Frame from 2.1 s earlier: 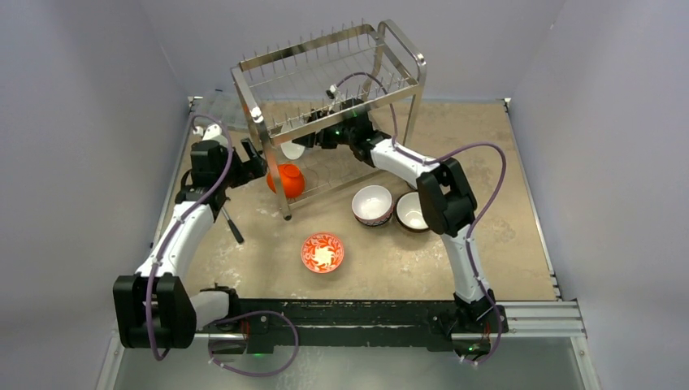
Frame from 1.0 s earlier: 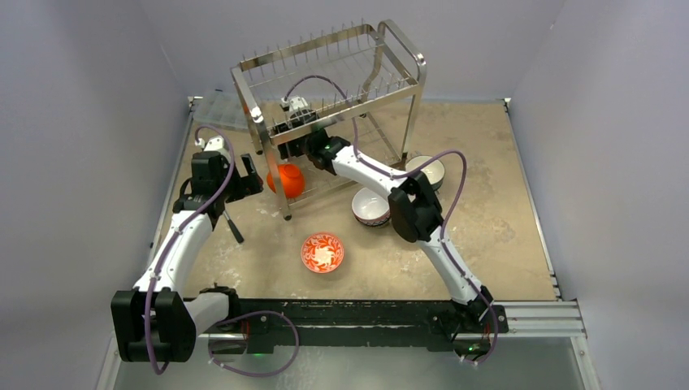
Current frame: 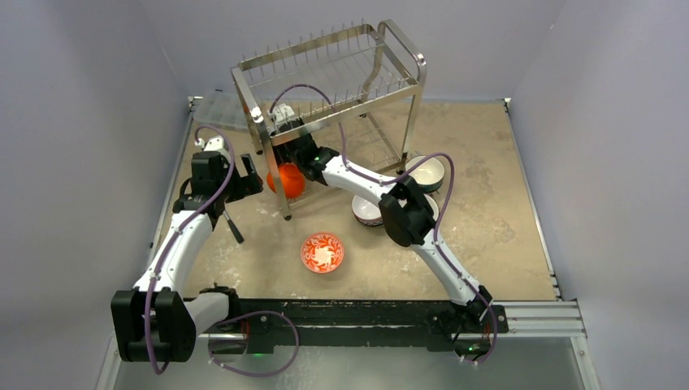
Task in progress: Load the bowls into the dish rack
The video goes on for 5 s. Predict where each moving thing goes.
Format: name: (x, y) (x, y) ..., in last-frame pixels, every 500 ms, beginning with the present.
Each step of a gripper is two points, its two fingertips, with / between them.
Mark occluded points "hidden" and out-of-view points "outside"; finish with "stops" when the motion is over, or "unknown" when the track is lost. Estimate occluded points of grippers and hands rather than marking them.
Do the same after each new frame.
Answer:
robot's left gripper: (231, 190)/(261, 181) (231, 190)/(261, 181) (231, 190)/(261, 181) (231, 190)/(261, 181) (230, 190)/(260, 181) (230, 190)/(260, 181) (230, 190)/(260, 182) (263, 201)/(284, 190) (281, 186)/(289, 178) (291, 176)/(297, 170) (275, 180)/(290, 169)
robot's right gripper: (273, 151)/(292, 141) (273, 152)/(293, 142) (274, 153)/(294, 143) (275, 153)/(294, 141) (270, 157)/(290, 146) (269, 164)/(292, 151) (277, 166)/(303, 157) (296, 160)/(321, 154) (297, 173)/(317, 167) (298, 174)/(312, 170) (301, 176)/(318, 171)

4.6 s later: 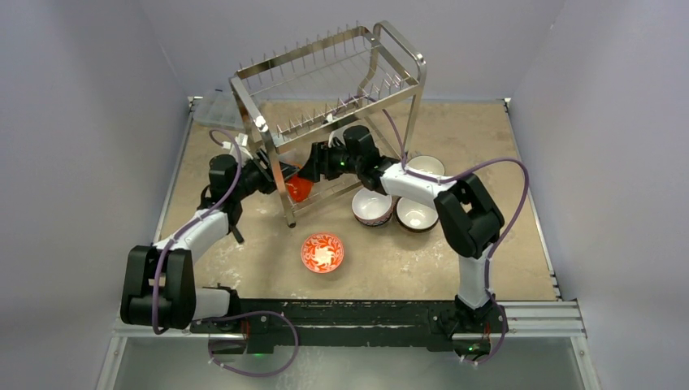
orange and white patterned bowl: (322, 252) (322, 252) (322, 252) (322, 252) (321, 251) (322, 245) (327, 238) (331, 231) (333, 227) (333, 227) (339, 209)
robot's left gripper: (292, 175)/(298, 168) (265, 185)/(283, 172) (258, 229)/(277, 213) (282, 254)/(298, 241) (306, 262)/(318, 255) (308, 249)/(310, 249) (323, 234)/(324, 233) (329, 226)/(330, 226) (327, 226)/(328, 226) (314, 224)/(330, 220) (288, 228)/(310, 219)
robot's right gripper: (299, 175)/(313, 170) (305, 176)/(323, 170) (328, 189)/(348, 184) (389, 155)/(409, 157) (400, 149)/(420, 151) (389, 173)/(407, 173) (359, 220)/(369, 216) (343, 232)/(350, 230) (336, 231)/(342, 230) (334, 231)/(341, 229) (342, 216)/(350, 217)

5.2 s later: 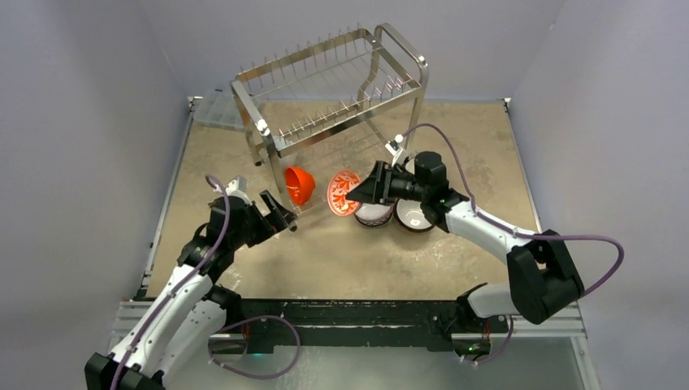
orange and white patterned bowl: (346, 193) (341, 174) (336, 172) (326, 171) (325, 169) (321, 159) (317, 148) (317, 142) stops
robot's left gripper: (271, 229)/(295, 216) (246, 229)/(267, 209) (217, 208)/(245, 192) stops
robot's right gripper: (346, 197)/(355, 198) (340, 178)/(353, 174) (330, 178)/(345, 173) (323, 176)/(340, 168) (320, 179)/(338, 169) (316, 168)/(336, 159) (310, 153)/(329, 144) (313, 145)/(333, 137) (308, 143)/(326, 134) (305, 147)/(324, 137) (310, 148)/(337, 139)

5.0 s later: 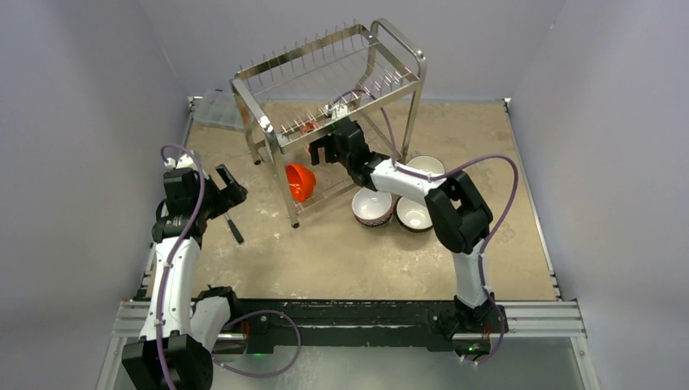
plain white bowl: (371, 203) (371, 203) (371, 203) (371, 203) (371, 203) (372, 203) (374, 203) (375, 204) (370, 197) (346, 215) (328, 231)
robot's left gripper: (218, 205)/(245, 190) (228, 203)/(254, 190) (247, 211)/(267, 198) (265, 222)/(284, 211) (275, 234)/(294, 225) (285, 247)/(305, 242) (293, 244)/(312, 239) (295, 219)/(315, 213) (298, 217)/(318, 211) (303, 224)/(321, 217) (311, 225)/(318, 223)
robot's right gripper: (311, 148)/(338, 140) (330, 159)/(357, 153) (355, 174)/(380, 171) (374, 179)/(398, 177) (385, 199)/(397, 197) (391, 193)/(391, 193) (383, 196)/(399, 192) (391, 200)/(391, 200) (388, 190)/(388, 190) (356, 208)/(356, 208) (341, 219)/(341, 219)

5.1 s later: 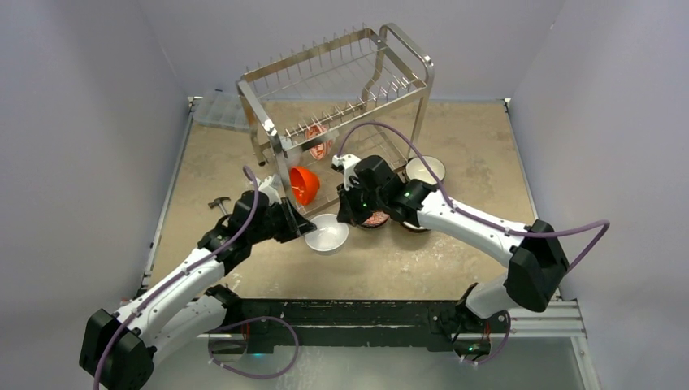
plain white bowl: (326, 233) (323, 233) (320, 229) (319, 229) (318, 228) (317, 227) (327, 216) (345, 180) (353, 169) (355, 157) (355, 145)
robot's left gripper: (313, 227)/(315, 226) (311, 233)/(312, 233) (308, 227)/(309, 226) (308, 227)/(309, 226) (308, 226)/(309, 225) (306, 224)/(307, 224) (291, 223)/(310, 218) (274, 205)/(299, 202) (258, 202)/(291, 202) stops
robot's right gripper: (339, 218)/(339, 218) (331, 230)/(352, 217) (340, 241)/(349, 244) (335, 231)/(336, 240) (324, 233)/(325, 242) (322, 233)/(323, 240) (332, 224)/(333, 229) (344, 190)/(354, 186) (351, 191)/(364, 186) (347, 168)/(361, 160) (347, 158)/(362, 150)

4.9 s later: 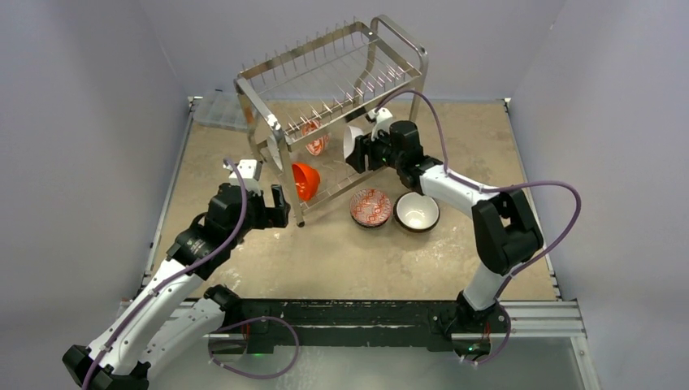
metal dish rack: (331, 114) (331, 114) (331, 113) (328, 117) (321, 128) (318, 131) (318, 131) (312, 127) stops
solid orange bowl: (305, 181) (305, 181) (305, 180) (303, 185) (296, 197) (293, 201) (293, 201) (289, 197) stops
orange and white patterned bowl: (315, 137) (315, 137) (315, 137) (312, 141) (304, 151) (302, 155) (301, 155) (298, 151) stops
plain white bowl: (355, 144) (352, 149) (346, 156) (349, 150) (349, 154) (337, 155) (326, 143) (326, 137) (325, 136) stops
robot's left gripper: (255, 203)/(289, 205) (260, 191)/(292, 197) (280, 162)/(307, 171) (298, 169)/(302, 171) (289, 183)/(293, 185) (274, 188)/(295, 199) (250, 188)/(281, 198) stops
robot's right gripper: (347, 159)/(362, 152) (344, 161)/(359, 155) (339, 172)/(352, 162) (344, 167)/(358, 156) (346, 174)/(359, 158) (329, 179)/(342, 162) (319, 159)/(333, 143) (318, 154)/(332, 139) (322, 154)/(336, 141) (316, 154)/(329, 141) (315, 152)/(328, 139)

